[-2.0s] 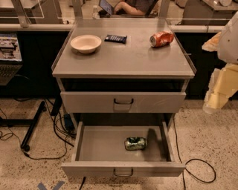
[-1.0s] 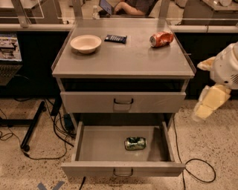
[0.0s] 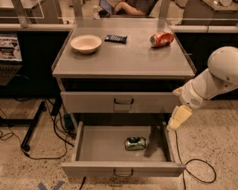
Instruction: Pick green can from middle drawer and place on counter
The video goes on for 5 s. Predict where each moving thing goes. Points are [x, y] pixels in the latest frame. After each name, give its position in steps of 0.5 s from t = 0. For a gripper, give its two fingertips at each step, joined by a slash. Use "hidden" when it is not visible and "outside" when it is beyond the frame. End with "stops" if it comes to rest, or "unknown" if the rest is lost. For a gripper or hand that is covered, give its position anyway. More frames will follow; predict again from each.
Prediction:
robot gripper with yellow fingers: [170, 129]/[173, 92] [165, 134]/[169, 100] [163, 137]/[168, 104] [158, 144]/[168, 114] [151, 148]/[162, 120] [145, 149]/[156, 123] [145, 150]/[156, 124] [141, 150]/[153, 126] [136, 151]/[149, 129] [132, 151]/[144, 131] [127, 151]/[139, 132]

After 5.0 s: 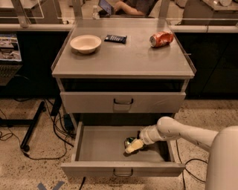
green can: [135, 144] [134, 144] [133, 144] [133, 144] [133, 143] [133, 142] [135, 141] [138, 139] [142, 138] [146, 137] [152, 126]
robot gripper with yellow fingers: [127, 151]/[139, 132] [128, 150]/[137, 134] [128, 149]/[135, 136] [128, 148]/[135, 136] [129, 146]/[135, 137] [130, 146]/[135, 136] [132, 146]/[138, 135] [133, 145]/[141, 132] [136, 144]/[145, 132] [140, 143]/[149, 130] [145, 134]/[155, 118]

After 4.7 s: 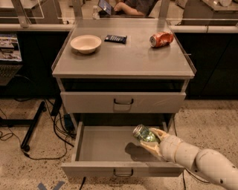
green can: [147, 136] [154, 122] [160, 103] [160, 102] [159, 87] [158, 68] [155, 55] [156, 50] [155, 52] stops
robot gripper with yellow fingers: [141, 142]/[149, 129] [148, 130]/[158, 113] [152, 111]/[164, 94] [152, 109]/[164, 92] [152, 94]/[163, 77] [151, 75]/[162, 58] [149, 63]/[159, 46] [151, 57]/[160, 42] [150, 56]/[158, 43] [150, 57]/[159, 43] [149, 58]/[159, 43]

